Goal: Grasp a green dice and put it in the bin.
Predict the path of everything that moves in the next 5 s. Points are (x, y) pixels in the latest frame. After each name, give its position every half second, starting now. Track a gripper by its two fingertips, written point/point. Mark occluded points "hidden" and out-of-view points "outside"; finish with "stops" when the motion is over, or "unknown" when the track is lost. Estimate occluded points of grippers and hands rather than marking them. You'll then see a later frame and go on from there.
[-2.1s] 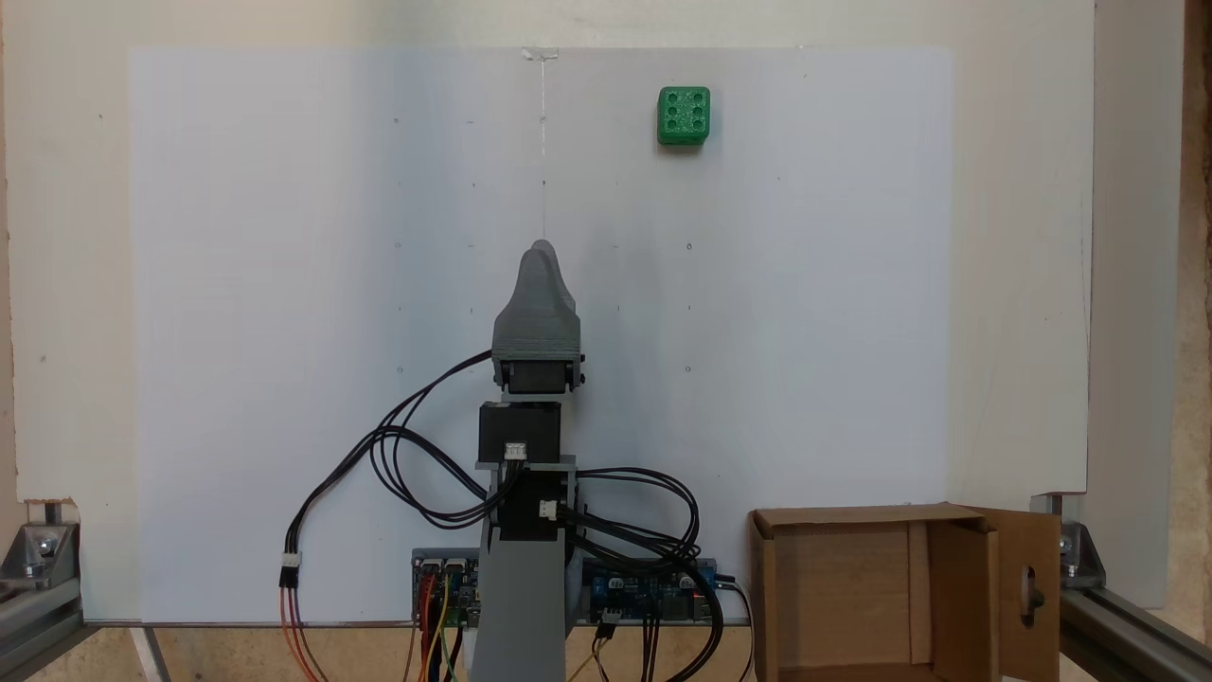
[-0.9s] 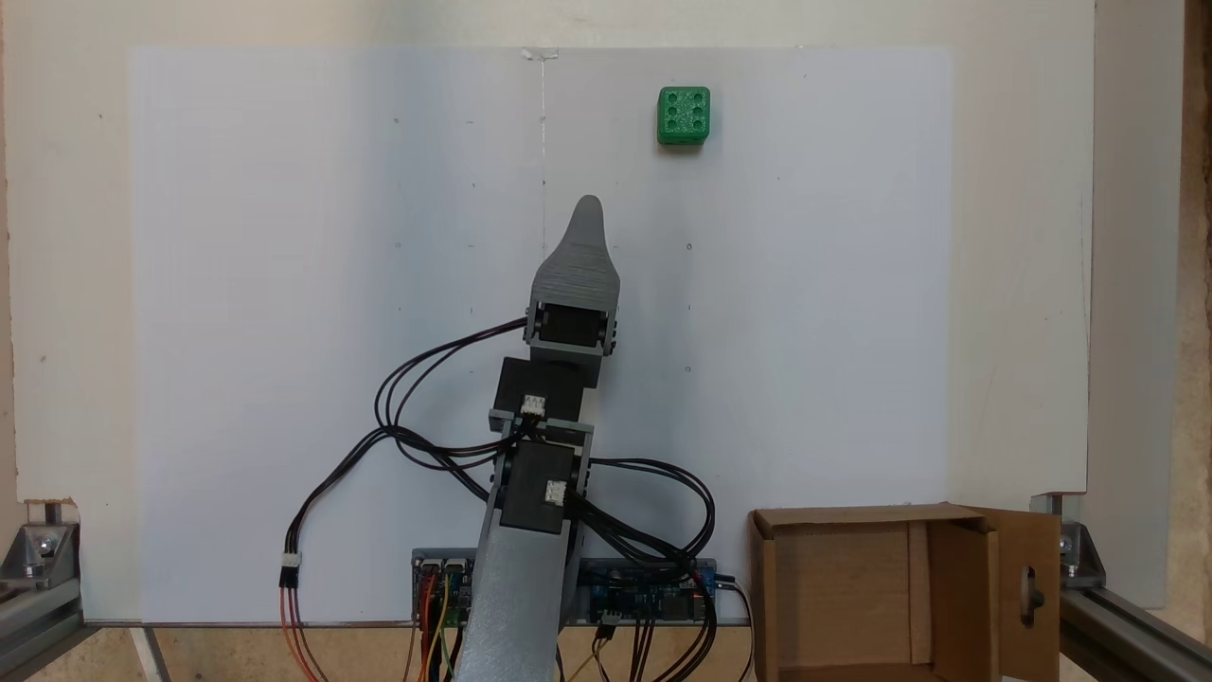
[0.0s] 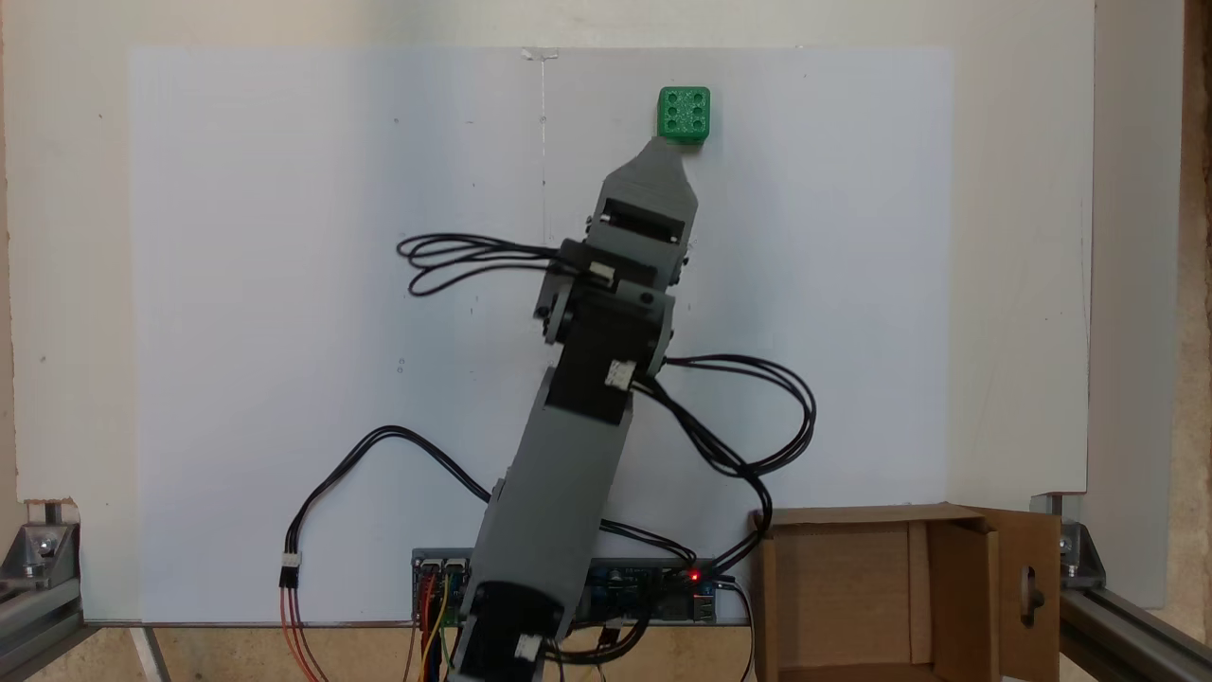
gripper: (660, 126)/(631, 209) (687, 61)/(670, 156) (687, 34)/(676, 128) (689, 38)/(678, 126) (694, 43)/(683, 126) (694, 40)/(683, 122) (693, 41)/(682, 122) (698, 36)/(686, 117) (693, 46)/(682, 124) (694, 56)/(684, 130) (696, 59)/(685, 131)

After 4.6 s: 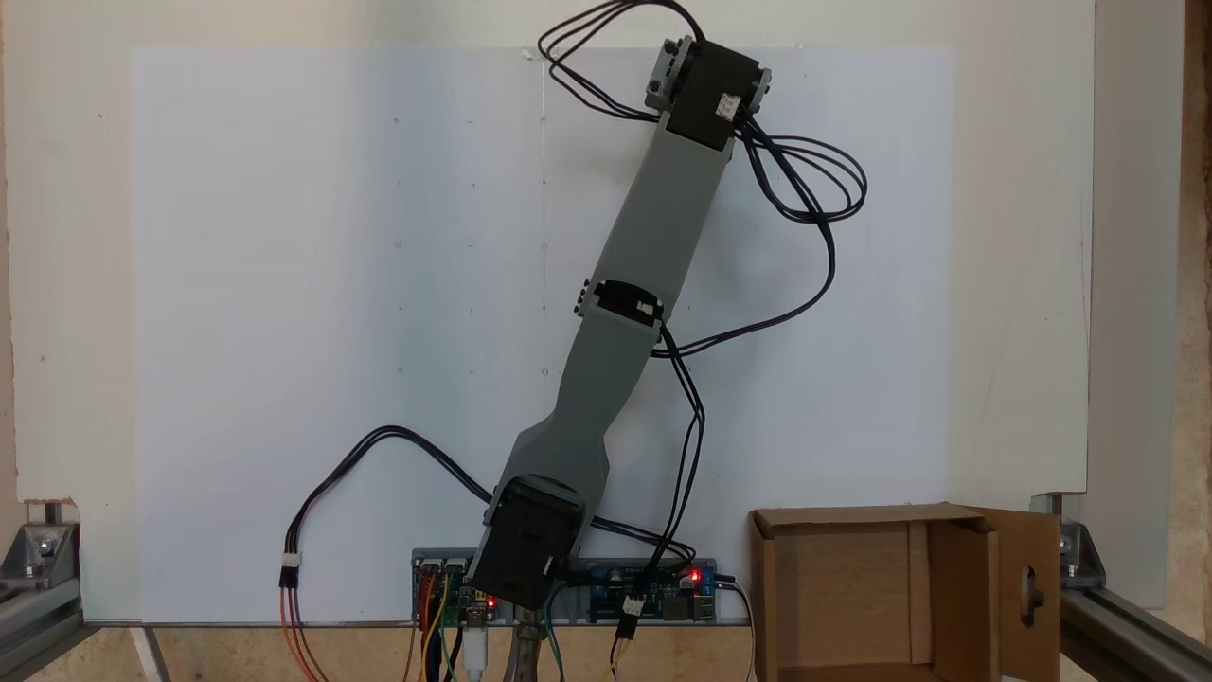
green dice: hidden hidden hidden hidden hidden hidden (930, 593) (919, 592) (901, 589) (882, 587) (882, 587)
gripper: (698, 58)/(687, 131) (696, 58)/(685, 131) (697, 54)/(687, 123) (697, 79)/(691, 116) (711, 144)/(701, 181) (848, 239)/(821, 275) (1003, 538)/(954, 548) (989, 651)/(945, 654) (932, 630)/(891, 636) (1013, 635)/(927, 643) (1101, 336)/(1000, 361)

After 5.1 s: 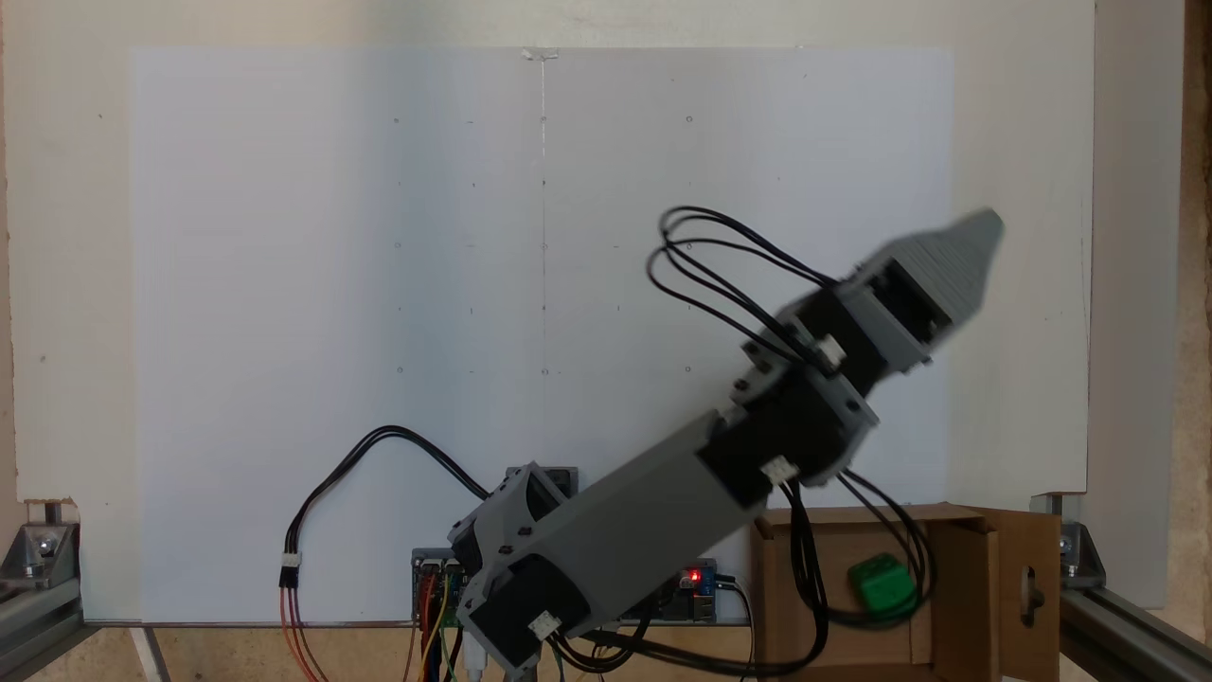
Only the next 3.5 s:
gripper: (1043, 233)/(953, 277) (599, 40)/(594, 124) (542, 182)/(548, 246) (571, 190)/(573, 232) (565, 222)/(574, 228) (553, 282)/(565, 260) (532, 284)/(545, 264) (521, 284)/(534, 264)

